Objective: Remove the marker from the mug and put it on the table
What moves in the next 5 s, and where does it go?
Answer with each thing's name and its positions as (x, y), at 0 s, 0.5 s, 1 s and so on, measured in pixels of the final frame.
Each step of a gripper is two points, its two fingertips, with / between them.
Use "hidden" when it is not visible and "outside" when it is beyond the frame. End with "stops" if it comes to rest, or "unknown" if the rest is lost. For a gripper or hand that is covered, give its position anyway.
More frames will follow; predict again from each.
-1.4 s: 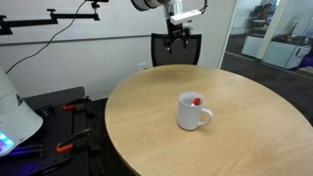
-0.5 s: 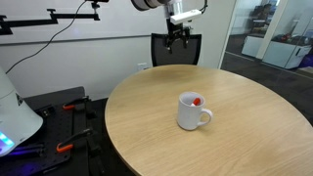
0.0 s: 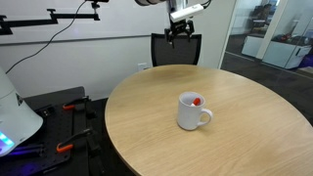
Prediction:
gripper: (188, 42)/(174, 47) (194, 32)/(177, 38) (188, 29)/(170, 35) (185, 29)/(166, 35) (188, 29)/(169, 35) (198, 31)/(176, 36) (197, 41)/(174, 43) (192, 53)/(173, 50) (193, 53)/(174, 51) (195, 64)/(179, 58) (198, 75)/(183, 67)

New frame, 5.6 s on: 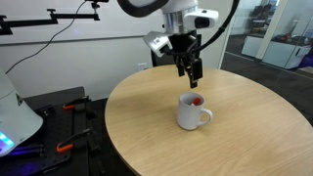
red and white marker: (191, 110) (191, 110) (191, 110) (191, 110) (191, 110) (191, 110) (191, 110) hidden hidden (192, 102) (193, 82)
gripper: (194, 87)/(183, 76) (194, 91)/(185, 82) (195, 95)/(188, 88) (198, 99)/(191, 92) (198, 100)/(192, 94) (200, 104)/(193, 98) (200, 105)/(194, 99) (198, 104)/(196, 101) (199, 104)/(196, 101) (199, 94)/(196, 92) (200, 71)/(196, 70)

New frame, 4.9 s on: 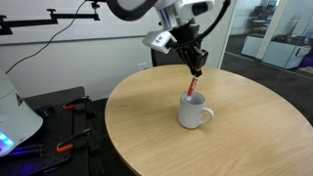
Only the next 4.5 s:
red and white marker: (193, 86) (192, 57) (174, 47) (155, 55) (148, 67) (150, 80) (150, 84) (150, 88) stops
gripper: (199, 75)/(196, 74) (197, 44)/(193, 43) (177, 35)/(174, 35) (156, 46)/(153, 46) (153, 60)/(150, 60) (156, 74)/(153, 73) (156, 79)/(154, 78) (157, 82)/(155, 81) (160, 84)/(153, 80) (163, 79)/(153, 74)

